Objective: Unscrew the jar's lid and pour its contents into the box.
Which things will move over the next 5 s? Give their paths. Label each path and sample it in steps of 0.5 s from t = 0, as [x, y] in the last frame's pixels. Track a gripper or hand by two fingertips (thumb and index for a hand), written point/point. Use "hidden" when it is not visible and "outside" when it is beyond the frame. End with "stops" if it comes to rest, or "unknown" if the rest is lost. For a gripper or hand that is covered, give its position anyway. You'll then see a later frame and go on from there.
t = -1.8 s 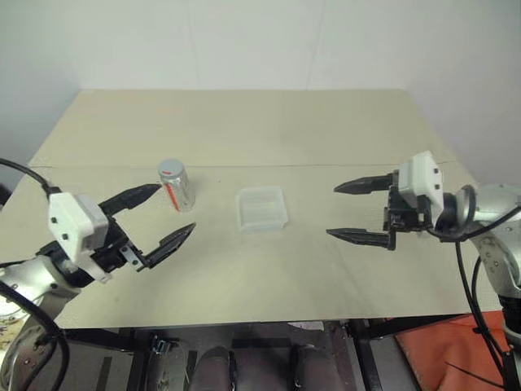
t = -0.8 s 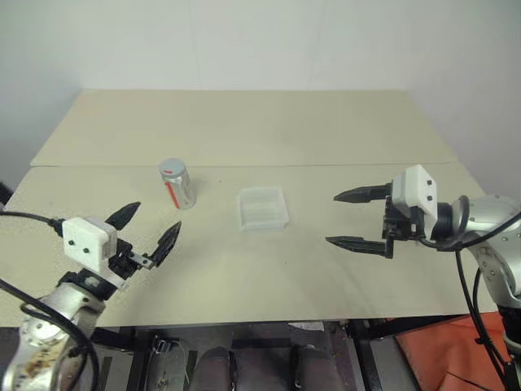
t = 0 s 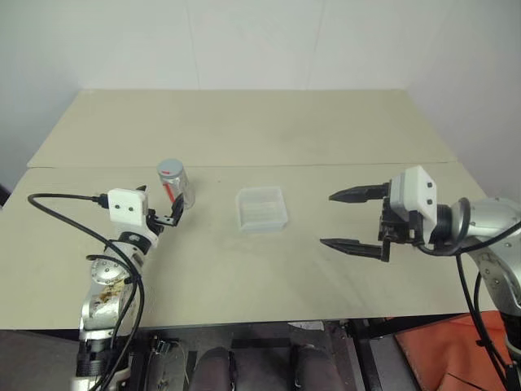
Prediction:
silver metal jar with red stripe: [177, 187] [177, 187] [177, 187] [183, 185] [213, 187] [237, 192] [239, 194] [240, 219] [238, 225] [237, 209] [235, 194]
grey lid with red mark: [171, 169] [171, 169] [171, 169] [177, 167] [209, 167] [234, 170] [237, 171] [238, 198] [236, 204] [234, 189] [232, 173]
left gripper: [147, 185]/[182, 193] [153, 182]/[187, 188] [160, 178]/[191, 182] [170, 173]/[193, 178] [204, 169]/[224, 186] [230, 172]/[247, 195] [233, 173]/[250, 197] [238, 195]/[250, 226] [236, 199]/[248, 233] [232, 187]/[246, 216] [228, 175]/[244, 199]
right gripper: [328, 198]/[319, 240] [329, 198]/[320, 241] [330, 197]/[320, 242] [326, 193]/[316, 238] [280, 165]/[265, 205] [240, 147]/[219, 182] [231, 155]/[216, 182] [220, 187]/[228, 218] [213, 191]/[227, 225] [219, 168]/[215, 202] [225, 145]/[204, 179]

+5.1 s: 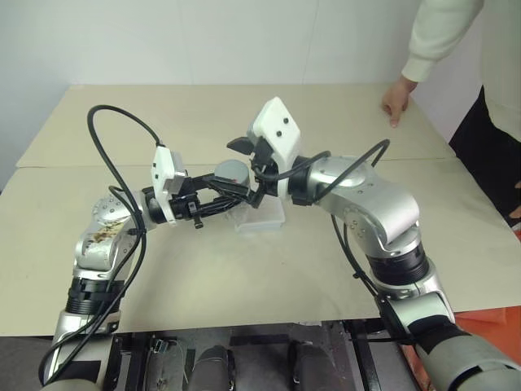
silver metal jar with red stripe: [234, 194] [224, 199] [213, 204] [227, 196] [228, 198] [223, 200] [217, 202] [225, 198] [227, 198] [226, 199] [222, 208]
grey lid with red mark: [232, 173] [220, 178] [208, 182] [224, 174] [225, 176] [218, 179] [212, 181] [221, 177] [223, 177] [222, 178] [242, 155]
left gripper: [227, 175]/[243, 199] [217, 179]/[235, 202] [207, 182]/[226, 205] [223, 177]/[235, 203] [223, 179]/[235, 204] [216, 181]/[231, 205] [212, 182]/[230, 206] [220, 179]/[236, 203] [221, 179]/[236, 204] [220, 180]/[236, 204] [217, 190]/[233, 213]
right gripper: [225, 145]/[203, 179] [251, 147]/[229, 181] [276, 150]/[255, 182] [226, 152]/[206, 191] [219, 153]/[199, 190] [234, 155]/[216, 193] [266, 149]/[247, 186] [238, 149]/[219, 188] [224, 152]/[204, 190] [220, 160]/[205, 190] [240, 140]/[225, 165]
human hand on the left: [394, 125]/[384, 110] [393, 125]/[382, 108] [392, 125]/[379, 107] [393, 125]/[381, 108] [394, 125]/[384, 109] [413, 123]/[402, 104] [440, 106]/[436, 112] [399, 109]/[404, 118] [400, 108]/[404, 122] stops
human hand on the right: [510, 216]/[519, 227] [480, 193]/[500, 220] [450, 171]/[481, 213] [450, 171]/[482, 214] [450, 171]/[484, 215] [458, 176]/[487, 216] [493, 202]/[497, 218] [462, 196]/[487, 225] [456, 198]/[490, 226] stops

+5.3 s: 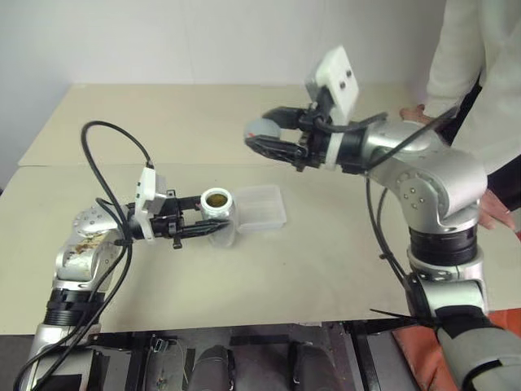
silver metal jar with red stripe: [219, 217] [205, 199] [200, 187] [211, 159] [240, 123] [242, 140] [213, 142] [189, 154] [185, 177] [189, 186] [189, 187]
grey lid with red mark: [262, 132] [295, 178] [302, 202] stops
left gripper: [215, 200]/[230, 222] [199, 180]/[218, 203] [193, 169]/[213, 191] [208, 147]/[227, 164] [244, 123]/[258, 127] [246, 141]/[259, 145] [212, 134]/[229, 144] [177, 140]/[201, 153] [171, 167]/[197, 169] [169, 181]/[199, 189] [152, 191]/[182, 216]
right gripper: [261, 116]/[244, 141] [298, 164]/[280, 177] [310, 180]/[290, 194] [311, 172]/[292, 198] [304, 173]/[289, 204] [303, 173]/[289, 205] [303, 176]/[289, 208] [305, 179]/[291, 210] [305, 179]/[291, 211] [306, 182]/[292, 213] [308, 185]/[294, 217]

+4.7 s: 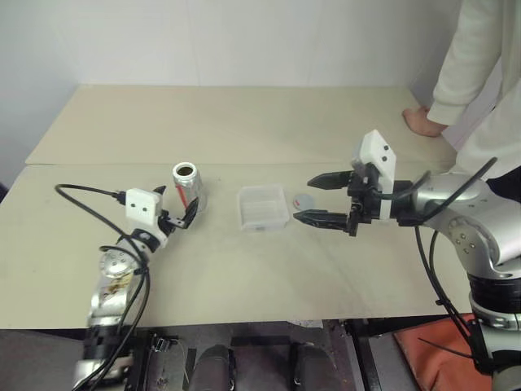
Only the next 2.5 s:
left gripper: [166, 186]/[199, 197] [143, 194]/[170, 228] [143, 188]/[162, 231] [145, 189]/[163, 233] [146, 192]/[164, 236] [147, 195]/[164, 239]
right gripper: [307, 183]/[292, 215] [309, 186]/[295, 218] [317, 186]/[303, 218] stops
human hand on the left: [404, 112]/[408, 125] [403, 112]/[408, 124] [400, 110]/[409, 110] outside outside outside

